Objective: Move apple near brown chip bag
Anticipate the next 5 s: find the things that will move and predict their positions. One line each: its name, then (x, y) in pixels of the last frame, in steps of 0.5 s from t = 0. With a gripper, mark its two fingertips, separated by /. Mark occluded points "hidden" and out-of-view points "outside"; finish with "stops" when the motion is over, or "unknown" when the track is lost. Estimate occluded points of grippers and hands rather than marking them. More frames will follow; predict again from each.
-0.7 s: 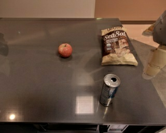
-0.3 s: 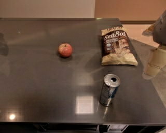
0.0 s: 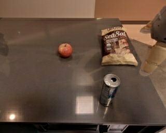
red apple: (65, 50) (65, 50) (65, 50) (65, 50) (65, 50) (65, 50) (65, 50) (65, 50) (65, 50) (65, 49) (66, 47)
robot gripper: (143, 74)/(141, 31) (126, 62)/(125, 24) (109, 54)/(110, 21) (92, 49)/(96, 21) (82, 48)/(87, 23) (74, 50)/(79, 27) (71, 52)/(75, 30) (70, 53)/(73, 33) (68, 55)/(70, 39) (67, 56)/(68, 43) (68, 54)/(68, 43)

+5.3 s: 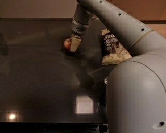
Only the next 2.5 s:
red apple: (70, 45) (81, 45) (92, 45) (96, 46) (99, 46) (99, 46)
robot gripper: (72, 51)/(72, 41) (83, 51)/(83, 40) (93, 51)/(93, 41) (97, 52)/(98, 41) (99, 52)/(101, 42) (100, 54)/(104, 35)

